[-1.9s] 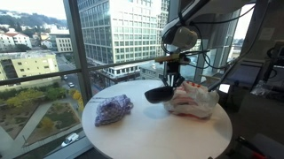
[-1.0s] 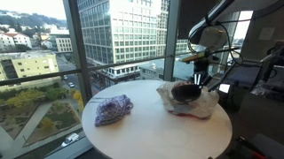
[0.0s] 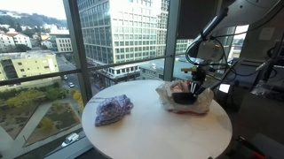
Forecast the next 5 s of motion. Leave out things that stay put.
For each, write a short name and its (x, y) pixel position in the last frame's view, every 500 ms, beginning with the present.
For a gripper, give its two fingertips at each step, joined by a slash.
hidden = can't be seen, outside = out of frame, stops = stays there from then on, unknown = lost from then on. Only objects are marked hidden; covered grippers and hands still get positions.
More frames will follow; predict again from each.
black bowl: (184, 98) (183, 97) (182, 96) (182, 96) (182, 96) (182, 96) (182, 96) (180, 96) (176, 97) (173, 99) (171, 100)
white and red plastic bag: (185, 98) (185, 97) (185, 97) (185, 97) (185, 97) (184, 97) (184, 97) (183, 96) (181, 96) (179, 98) (177, 99)
gripper: (194, 101)/(193, 100) (191, 101)/(189, 100) (190, 97)/(183, 91) (177, 95)/(170, 86) (169, 100)/(166, 92) (166, 101)/(164, 93) (158, 100)/(158, 97) (152, 93)/(152, 93) (152, 83)/(152, 83) (153, 77)/(153, 77) (150, 89)/(148, 86)

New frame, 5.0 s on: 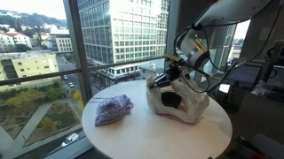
gripper: (150, 89)/(148, 86) (163, 97)/(155, 92) (175, 93)/(164, 88) (176, 81)/(164, 74) (154, 79)/(142, 70) (130, 98)/(116, 90) (120, 106)/(106, 99) (124, 108)/(110, 102) (120, 109)/(107, 103) (118, 111)/(106, 105) (115, 109)/(109, 107)

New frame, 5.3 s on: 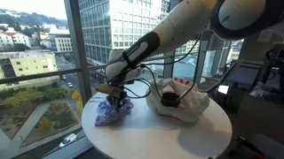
purple checkered garment: (113, 111) (118, 117) (125, 114) (135, 115) (150, 116) (155, 120) (152, 128) (152, 129) (152, 130) stops
gripper: (117, 112)/(116, 112) (127, 111)/(127, 111) (131, 91)/(130, 91) (145, 97)/(144, 97) (164, 97)/(163, 97) (169, 95)/(168, 95) (156, 111)/(155, 112) (151, 120)/(148, 120) (162, 117)/(149, 116) (164, 130)/(146, 129) (162, 138)/(145, 137)

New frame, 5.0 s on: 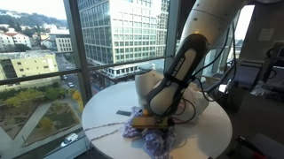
purple checkered garment: (152, 132) (150, 130) (149, 129) (150, 99) (161, 76) (171, 65) (181, 55) (183, 57) (178, 76) (178, 87) (178, 95)
gripper: (162, 138)/(145, 137) (156, 137)/(147, 137) (154, 121)/(152, 121) (155, 85)/(153, 84) (165, 56)/(163, 55) (177, 39)/(176, 38) (185, 28)/(184, 27) (185, 34)/(184, 33) (178, 57)/(176, 56) (178, 76)/(177, 75) (182, 90)/(181, 89)

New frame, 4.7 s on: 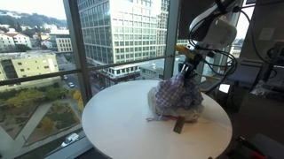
purple checkered garment: (178, 93) (177, 97) (177, 98) (176, 100) (176, 99) (177, 99) (177, 98) (177, 99) stops
gripper: (181, 83)/(180, 82) (178, 94)/(177, 93) (172, 93)/(171, 92) (170, 102)/(168, 101) (173, 100)/(168, 97) (178, 85)/(169, 79) (175, 85)/(164, 78) (171, 96)/(156, 88) (172, 107)/(156, 101) (171, 103)/(157, 97) (171, 106)/(157, 99)

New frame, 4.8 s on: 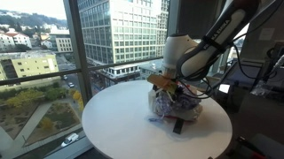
gripper: (171, 104)/(157, 97) (169, 106)/(161, 101) (169, 104)/(165, 102) (171, 105)/(159, 100) (176, 112)/(160, 107) (184, 108)/(169, 105) (183, 107)/(170, 104) (180, 105)/(175, 104) (181, 101)/(181, 101) (184, 93)/(184, 93) (180, 89)/(180, 89)

